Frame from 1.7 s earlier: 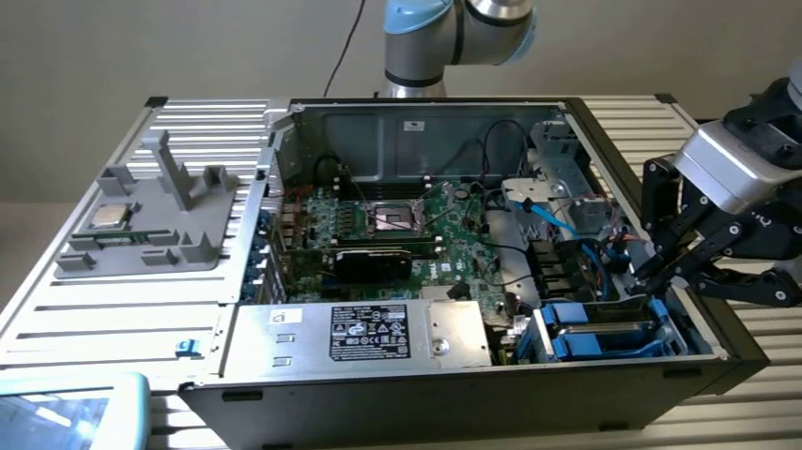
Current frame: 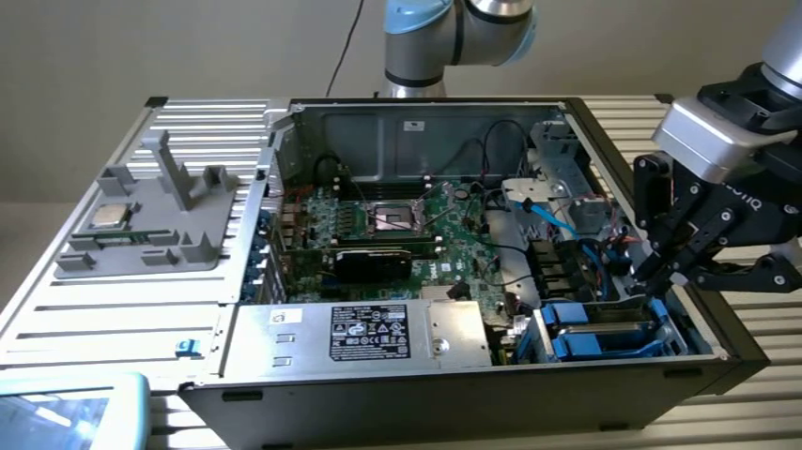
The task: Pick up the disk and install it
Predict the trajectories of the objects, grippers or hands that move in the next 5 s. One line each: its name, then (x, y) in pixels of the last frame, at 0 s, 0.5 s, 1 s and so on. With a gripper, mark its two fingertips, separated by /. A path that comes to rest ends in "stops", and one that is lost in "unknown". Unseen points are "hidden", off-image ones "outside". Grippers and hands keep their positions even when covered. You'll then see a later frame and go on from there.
gripper: (648, 279)/(654, 285) (645, 279)/(651, 285) (644, 279)/(649, 285) (644, 279)/(649, 285) (641, 278)/(646, 284) (637, 275)/(642, 281) (636, 275)/(641, 281) (632, 275)/(637, 281) stops

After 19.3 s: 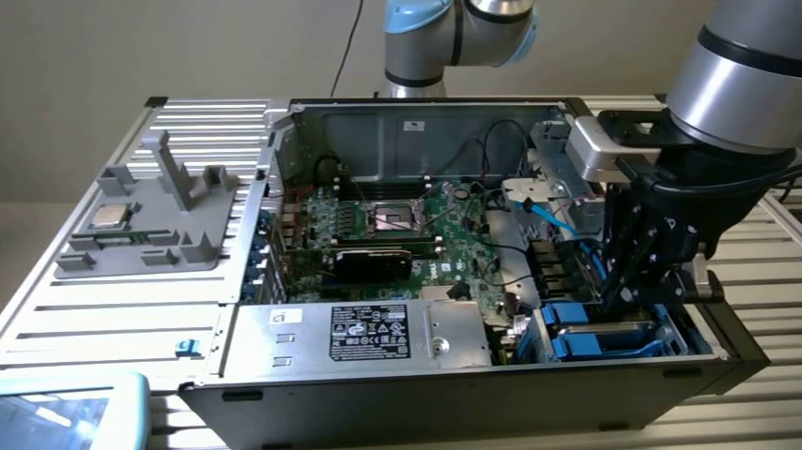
gripper: (613, 298)/(616, 303) (612, 298)/(615, 304) (613, 298)/(616, 304) (615, 298)/(618, 304) (615, 299)/(618, 305) (614, 300)/(617, 306) (614, 300)/(617, 306) (613, 293)/(621, 310) (619, 284)/(629, 303) (630, 271)/(641, 290) (641, 256)/(654, 276)

